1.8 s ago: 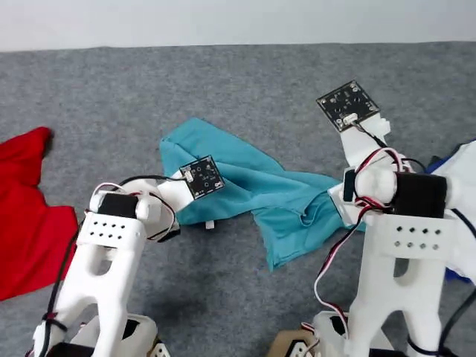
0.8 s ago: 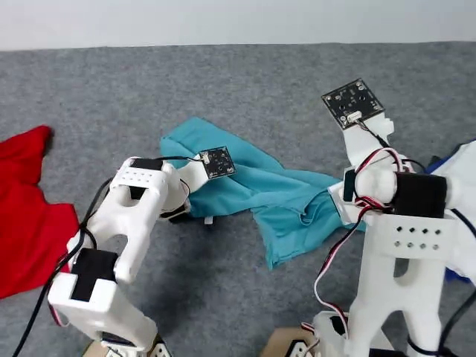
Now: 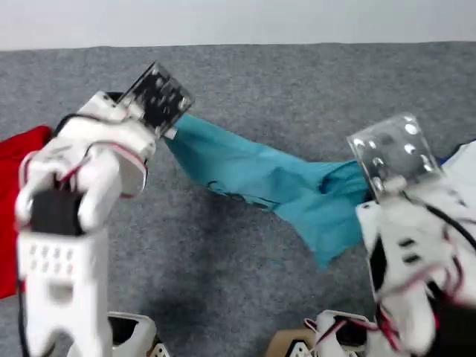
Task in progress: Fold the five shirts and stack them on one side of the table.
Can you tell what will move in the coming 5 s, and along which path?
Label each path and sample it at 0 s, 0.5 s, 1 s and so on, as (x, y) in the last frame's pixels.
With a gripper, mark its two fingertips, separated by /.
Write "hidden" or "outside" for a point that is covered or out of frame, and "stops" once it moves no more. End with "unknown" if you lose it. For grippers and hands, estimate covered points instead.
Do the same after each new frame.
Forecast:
teal printed T-shirt: (279, 182) (249, 182) (260, 205) (270, 227) (275, 245) (255, 245) (235, 244) (228, 245) (225, 246) stops
left gripper: (140, 119)/(131, 112) (76, 104)/(65, 92) (81, 137)/(71, 126) (85, 169)/(77, 161) (91, 192)/(84, 185) (100, 178)/(92, 170) (108, 163)/(101, 155) (91, 179)/(83, 171) (68, 202)/(58, 194) (54, 215)/(44, 207) (54, 215)/(46, 206)
right gripper: (379, 187)/(389, 183) (449, 170)/(463, 164) (459, 174)/(467, 169) (468, 179)/(472, 174) (470, 178)/(471, 173) (439, 156)/(447, 148) (408, 134)/(423, 123) (373, 159)/(391, 145) (337, 195)/(357, 179) (285, 219)/(301, 200) (222, 222)/(232, 201)

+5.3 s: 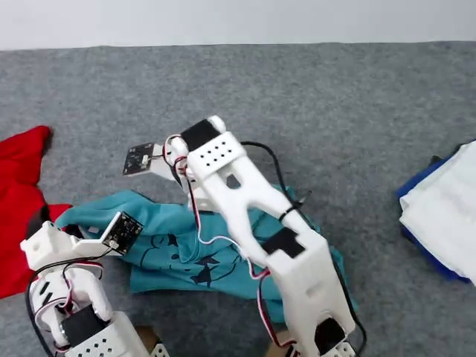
teal printed T-shirt: (223, 246) (223, 246) (223, 246) (223, 246) (224, 244) (227, 237) (235, 225) stops
left gripper: (54, 215)/(46, 206) (54, 215)/(46, 206) (63, 217)/(47, 205) (71, 220)/(49, 204) (74, 215)/(53, 202) (71, 213)/(52, 204) (72, 210)/(50, 200) (95, 191)/(73, 182) (119, 173)/(96, 165) (140, 169)/(115, 161) (149, 176)/(129, 170)
right gripper: (197, 222)/(205, 201) (195, 229)/(201, 210) (197, 221)/(201, 207) (198, 212)/(202, 205) (208, 186)/(211, 180) (241, 160)/(245, 154) (290, 132)/(296, 127) (289, 134)/(295, 129) stops

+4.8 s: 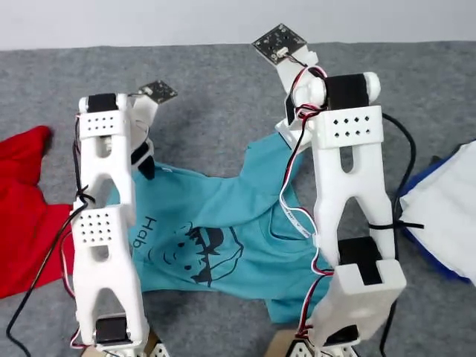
teal printed T-shirt: (234, 226) (234, 225) (234, 219) (238, 176) (249, 138) (257, 152) (252, 182) (247, 212) (242, 242) (277, 182) (256, 188)
left gripper: (150, 178)/(123, 170) (147, 172)/(137, 170) (143, 150)/(135, 147) (110, 91)/(101, 85) (74, 41)/(62, 33) (48, 63)/(30, 54) (32, 115)/(20, 108) (16, 167)/(10, 162) (0, 219)/(0, 216) (85, 145)/(74, 139) (119, 123)/(111, 117)
right gripper: (289, 137)/(295, 132) (289, 137)/(295, 132) (289, 134)/(295, 129) (375, 121)/(385, 115) (461, 113)/(475, 108) (475, 112)/(475, 108) (475, 133)/(475, 129) (475, 154)/(475, 151) (475, 175)/(475, 173) (475, 51)/(475, 49) (398, 77)/(406, 70)

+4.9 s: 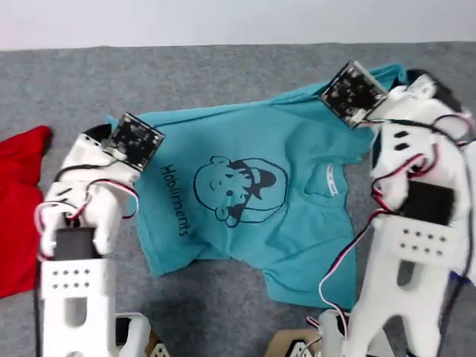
teal printed T-shirt: (257, 190) (252, 180) (254, 164) (250, 173) (250, 199) (251, 211) stops
left gripper: (117, 129)/(109, 123) (129, 97)/(122, 92) (145, 67)/(138, 62) (146, 97)/(140, 92) (148, 148)/(142, 144) (148, 196)/(143, 192) (149, 216)/(143, 205) (147, 184)/(133, 175) (158, 166)/(141, 160) (166, 177)/(158, 174) (154, 165)/(147, 163)
right gripper: (402, 77)/(411, 70) (381, 77)/(389, 72) (376, 57)/(384, 51) (372, 78)/(380, 72) (359, 141)/(366, 136) (357, 187)/(362, 182) (355, 212)/(363, 200) (354, 200)/(366, 186) (338, 184)/(350, 174) (321, 180)/(328, 176) (330, 172)/(336, 168)

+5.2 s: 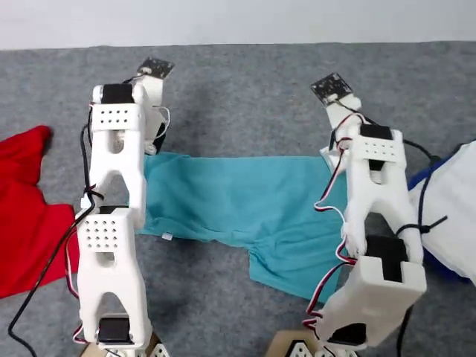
left gripper: (151, 157)/(144, 155) (157, 163)/(150, 161) (144, 152)/(136, 149) (125, 126)/(116, 125) (125, 140)/(117, 139) (133, 160)/(126, 160) (145, 175)/(138, 173) (147, 178)/(140, 176) stops
right gripper: (332, 165)/(338, 161) (325, 172)/(331, 168) (337, 167)/(343, 163) (337, 162)/(343, 159) (327, 202)/(335, 193) (319, 245)/(328, 229) (317, 276)/(323, 254) (313, 277)/(318, 262) (311, 275)/(314, 267) (311, 257)/(314, 251) (308, 231)/(311, 225)

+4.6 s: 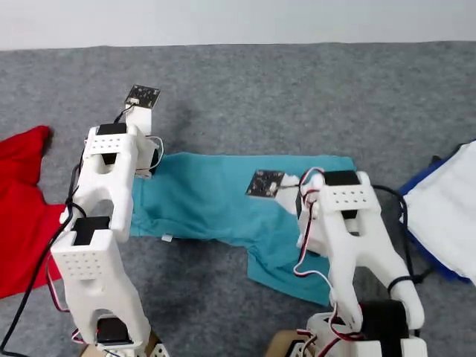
right gripper: (312, 253)/(315, 247) (307, 226)/(310, 220) (302, 199)/(306, 193) (295, 196)/(301, 186) (288, 193)/(296, 179) (283, 206)/(292, 189) (282, 242)/(289, 224) (281, 278)/(287, 259) (278, 290)/(283, 270) (277, 287)/(282, 271) (278, 279)/(281, 271)

